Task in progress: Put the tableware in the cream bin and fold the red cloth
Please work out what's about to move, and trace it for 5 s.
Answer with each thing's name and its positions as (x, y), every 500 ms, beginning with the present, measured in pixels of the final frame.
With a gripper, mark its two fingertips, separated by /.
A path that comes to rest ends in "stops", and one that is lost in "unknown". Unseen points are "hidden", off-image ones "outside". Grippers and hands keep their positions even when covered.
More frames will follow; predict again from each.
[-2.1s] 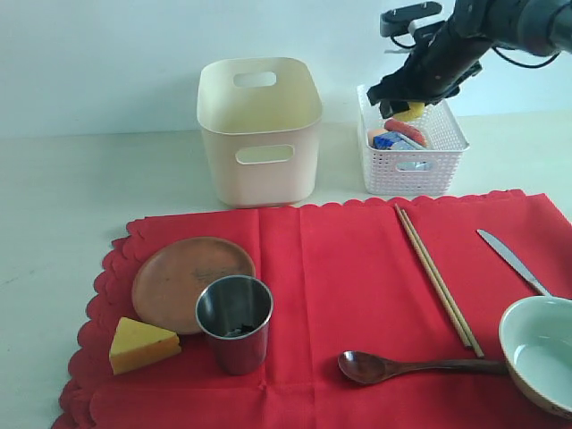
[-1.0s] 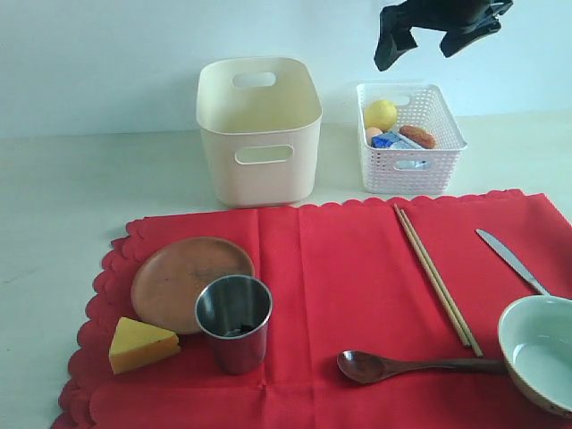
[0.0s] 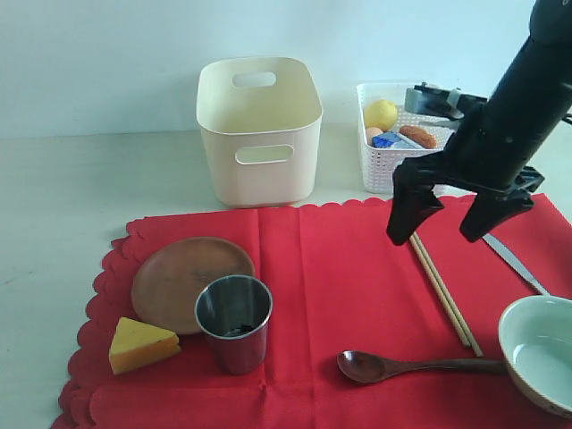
yellow cheese wedge: (141, 346) (141, 346) (141, 346) (141, 346) (142, 347) (143, 349) (153, 285) (171, 179) (337, 83) (383, 94) (397, 121)
brown wooden plate: (193, 285) (193, 285) (193, 285) (193, 285) (189, 286) (181, 286) stops
robot's right gripper: (392, 237)/(461, 236) (393, 253)/(444, 246) (247, 240)/(268, 187) (122, 325)/(137, 253) (115, 372)/(130, 305) (128, 374)/(139, 332) (121, 355)/(135, 314) (123, 224)/(148, 190) (336, 65)/(365, 52) (387, 112)/(413, 106) (386, 93)/(434, 80)

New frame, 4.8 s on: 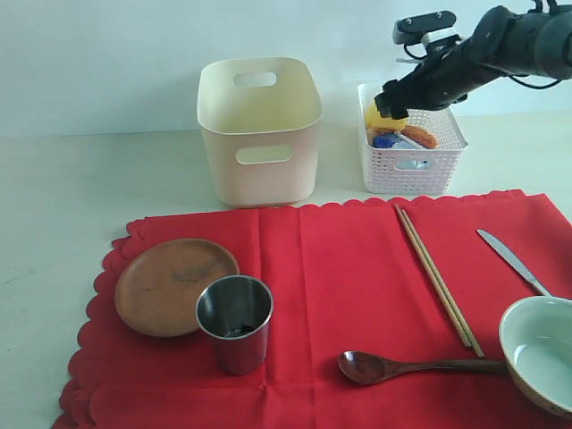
yellow cheese wedge: (388, 117) (410, 126) stops
pale green bowl: (552, 355) (552, 355) (552, 355) (549, 350) (541, 339) (529, 304) (480, 162) (356, 40) (275, 83) hidden hidden
cream plastic bin: (260, 131) (260, 131) (260, 131) (260, 131) (260, 131) (260, 131) (260, 131) (260, 131) (265, 132) (285, 132) (285, 132)
robot's right gripper: (381, 110)/(424, 99) (423, 62)/(452, 55) (525, 82)/(530, 81) outside (568, 297)/outside outside (519, 138)/(523, 138) (369, 28)/(373, 29) (302, 93)/(308, 92) (280, 88)/(322, 80) (340, 28)/(385, 19)

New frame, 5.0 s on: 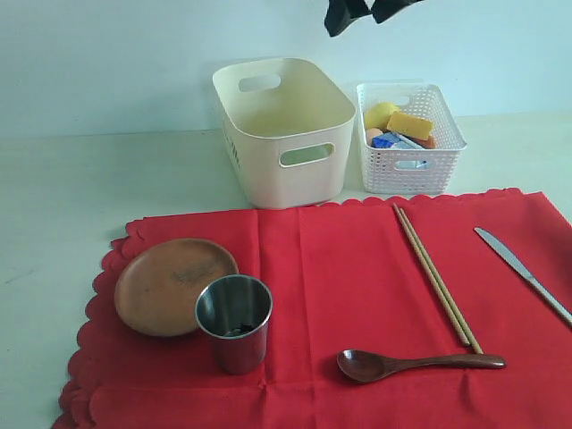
wooden chopstick: (432, 275) (432, 275) (432, 275) (432, 275) (436, 272) (448, 231) (422, 104) (324, 48) (273, 87) (274, 113) (282, 122)
wooden chopstick: (442, 282) (442, 282) (442, 282) (442, 282) (448, 280) (461, 241) (435, 114) (334, 57) (283, 113) (276, 135) (275, 135)
robot's right gripper: (334, 28)/(379, 18) (397, 110)/(443, 101) (415, 240)/(462, 230) (414, 273)/(455, 265) (433, 276)/(444, 274) (441, 241)/(453, 239) (431, 114)/(444, 112) (314, 10)/(323, 9) (274, 91)/(298, 73) (336, 87)/(375, 69) (328, 95)/(352, 81)

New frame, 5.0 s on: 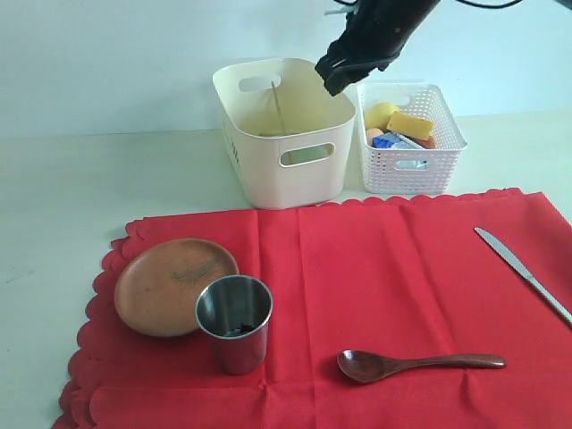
robot's right gripper: (329, 89)/(349, 77) (316, 148)/(316, 148) (274, 176)/(274, 176) (240, 160)/(240, 160) (265, 91)/(265, 91) (445, 129)/(446, 129) (502, 228)/(515, 225) (544, 283)/(570, 274) (546, 293)/outside (539, 293)/(566, 289) (529, 302)/(555, 297)

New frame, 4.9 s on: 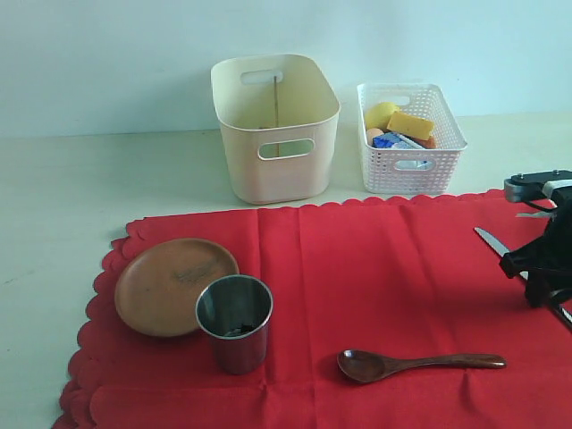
wooden chopstick: (277, 121) (277, 121) (277, 121) (277, 121) (275, 120) (268, 118) (266, 118) (264, 119) stops
steel table knife: (527, 277) (532, 283) (526, 248) (458, 143) (344, 80) (272, 124) hidden hidden hidden hidden (253, 134)
steel cup: (235, 323) (235, 323) (235, 323) (235, 323) (235, 323) (235, 323) (232, 302) (229, 276) (226, 250) (237, 122) (278, 112)
robot's right gripper: (530, 301)/(556, 296) (537, 299)/(547, 297) (541, 271)/(550, 270) (457, 167)/(466, 165) (310, 22)/(317, 20) (269, 93)/(299, 82) (298, 60)/(337, 51) (247, 257)/(284, 230) (249, 280)/(252, 277) (274, 13)/(278, 11) (297, 82)/(301, 81)

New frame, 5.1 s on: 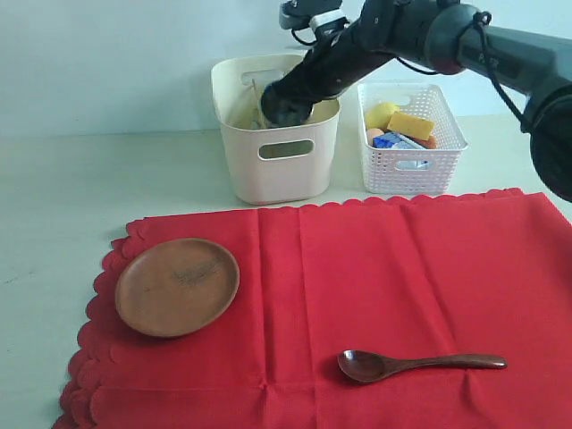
steel cup: (286, 110) (284, 124) (281, 138) hidden hidden hidden (281, 141) (281, 141) (281, 141) hidden hidden
brown wooden plate: (177, 287) (177, 287) (177, 287) (177, 287) (177, 287) (177, 287) (177, 287) (174, 293) (173, 296) (184, 273) (186, 245)
robot's right gripper: (291, 98)/(303, 94) (279, 78)/(320, 64) (275, 84)/(307, 79) (223, 211)/(255, 205) (186, 225)/(221, 215) (201, 257)/(234, 247) (206, 273)/(239, 263) (208, 275)/(233, 267) (215, 275)/(227, 271) (214, 220)/(219, 218) (225, 173)/(231, 171)

